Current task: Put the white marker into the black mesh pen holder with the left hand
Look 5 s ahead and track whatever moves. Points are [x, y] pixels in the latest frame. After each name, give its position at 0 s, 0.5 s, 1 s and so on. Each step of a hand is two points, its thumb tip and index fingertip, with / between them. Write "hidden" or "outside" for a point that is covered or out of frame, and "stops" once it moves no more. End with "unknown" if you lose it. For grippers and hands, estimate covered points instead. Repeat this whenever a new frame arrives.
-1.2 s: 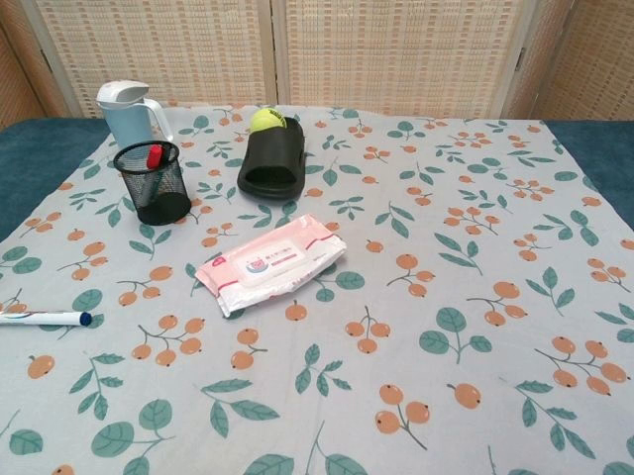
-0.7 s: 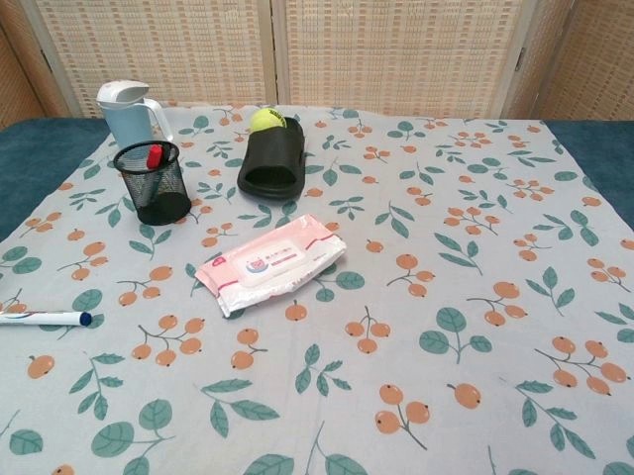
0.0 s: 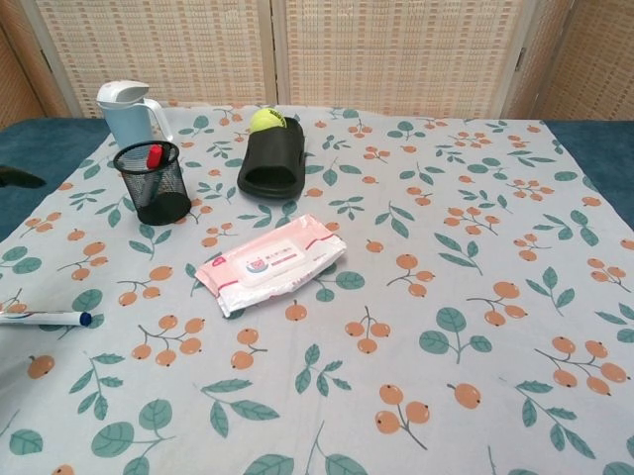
white marker with blue cap: [38, 319] [38, 319] [38, 319] [38, 319] [38, 319] [39, 319] [36, 302] [18, 194] [64, 77] [122, 74] [148, 119]
left robot hand: [0, 265]/[46, 183] [69, 326]/[111, 266] [69, 325]/[103, 284] [62, 324]/[90, 293] [52, 321]/[76, 299] [49, 325]/[71, 307] [44, 309]/[64, 293] [25, 198]/[38, 180] [61, 67]/[74, 57] [115, 59]/[129, 54] [142, 106]/[157, 100]

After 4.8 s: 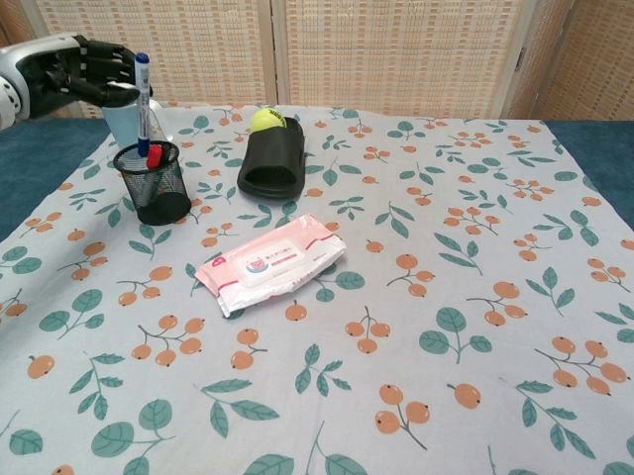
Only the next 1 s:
white marker with blue cap: [143, 105] [157, 140] [156, 173]
left robot hand: [137, 94]/[150, 89] [151, 124]/[167, 116] [141, 106]/[157, 56]

